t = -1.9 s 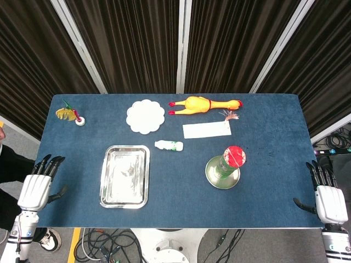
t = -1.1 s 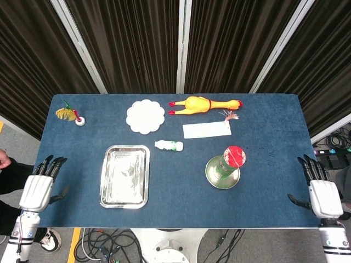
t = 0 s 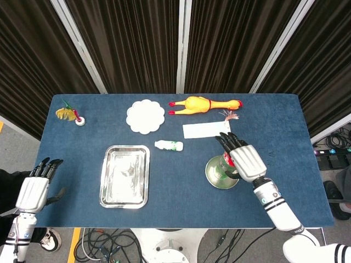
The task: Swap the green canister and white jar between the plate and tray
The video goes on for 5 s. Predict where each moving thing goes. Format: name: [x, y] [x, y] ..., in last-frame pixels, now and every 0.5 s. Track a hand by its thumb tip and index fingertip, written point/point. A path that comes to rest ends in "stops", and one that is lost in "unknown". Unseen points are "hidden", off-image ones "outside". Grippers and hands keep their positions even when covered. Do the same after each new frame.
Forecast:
green canister with red lid: [229, 163] [229, 163] [199, 163] [177, 159] [167, 157] stops
left robot hand: [65, 188]/[63, 160] [66, 188]/[65, 160] [65, 187]/[64, 159] [63, 188]/[61, 160] [63, 188]/[61, 160] [73, 187]/[74, 158] [102, 181]/[105, 152] [118, 179]/[126, 154] [119, 177]/[129, 156] [124, 176]/[133, 156] [129, 176]/[136, 158]
right robot hand: [225, 172]/[216, 136] [225, 168]/[219, 149] [197, 168]/[189, 148] [174, 165]/[165, 147] [167, 165]/[151, 138] [188, 158]/[171, 121] [250, 163]/[252, 122] [271, 163]/[280, 122] [275, 164]/[285, 123] [277, 165]/[287, 125] [278, 166]/[287, 125]

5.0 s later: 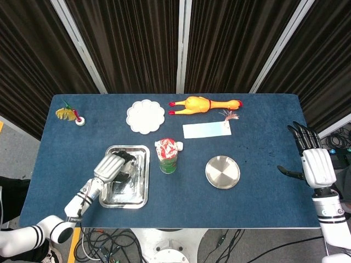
small white jar: [125, 165] [124, 168] [120, 174] [150, 187] [173, 196] [183, 196] [178, 197] stops
left robot hand: [129, 176]/[136, 158] [131, 173]/[133, 163] [127, 179]/[130, 168] [153, 194]/[160, 183] [175, 204]/[185, 194] [185, 204]/[195, 196] [174, 203]/[186, 192] [135, 186]/[142, 172] [117, 165]/[122, 137] [142, 165]/[160, 133] [158, 165]/[183, 136]
right robot hand: [278, 166]/[287, 125] [278, 166]/[288, 126] [278, 166]/[288, 126] [294, 163]/[312, 124] [304, 162]/[327, 123] [307, 163]/[329, 124] [304, 162]/[326, 124] [299, 161]/[318, 123] [295, 162]/[314, 122] [296, 160]/[314, 121] [298, 162]/[317, 123]

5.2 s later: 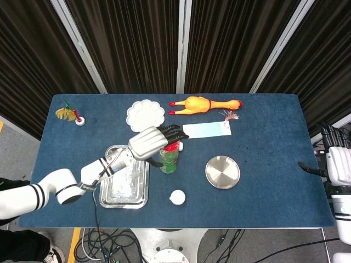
green canister with red lid: [169, 155] [168, 157] [168, 156] [166, 154] [132, 151] [126, 152] stops
left robot hand: [163, 165]/[189, 136] [165, 163]/[189, 135] [165, 166]/[185, 144] [166, 159]/[178, 142] [132, 155]/[141, 137] [123, 156]/[137, 131] [110, 153]/[122, 123] [77, 162]/[80, 130] [53, 174]/[50, 143] [50, 176]/[47, 145] [51, 177]/[48, 147]
right robot hand: [298, 163]/[318, 124] [299, 163]/[318, 124] [299, 164]/[319, 126] [299, 165]/[318, 126] [297, 165]/[313, 127] [291, 165]/[304, 127] [280, 167]/[290, 127] [243, 183]/[236, 147] [207, 205]/[184, 175] [190, 211]/[165, 186] [186, 207]/[168, 189]

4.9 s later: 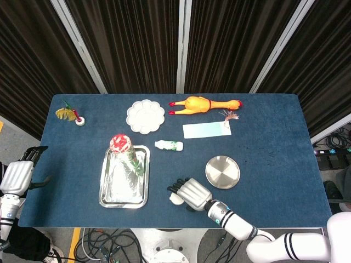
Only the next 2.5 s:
small white jar: [178, 197] [179, 198] [200, 180] [225, 173] stops
left robot hand: [51, 176]/[48, 147] [51, 178]/[48, 147] [50, 177]/[46, 146] [52, 178]/[48, 147] [52, 180]/[49, 149] [55, 187]/[54, 158]
right robot hand: [186, 208]/[167, 188] [185, 205]/[170, 191] [205, 187]/[193, 172] [229, 182]/[220, 163] [231, 181]/[219, 150] [285, 192]/[294, 156]

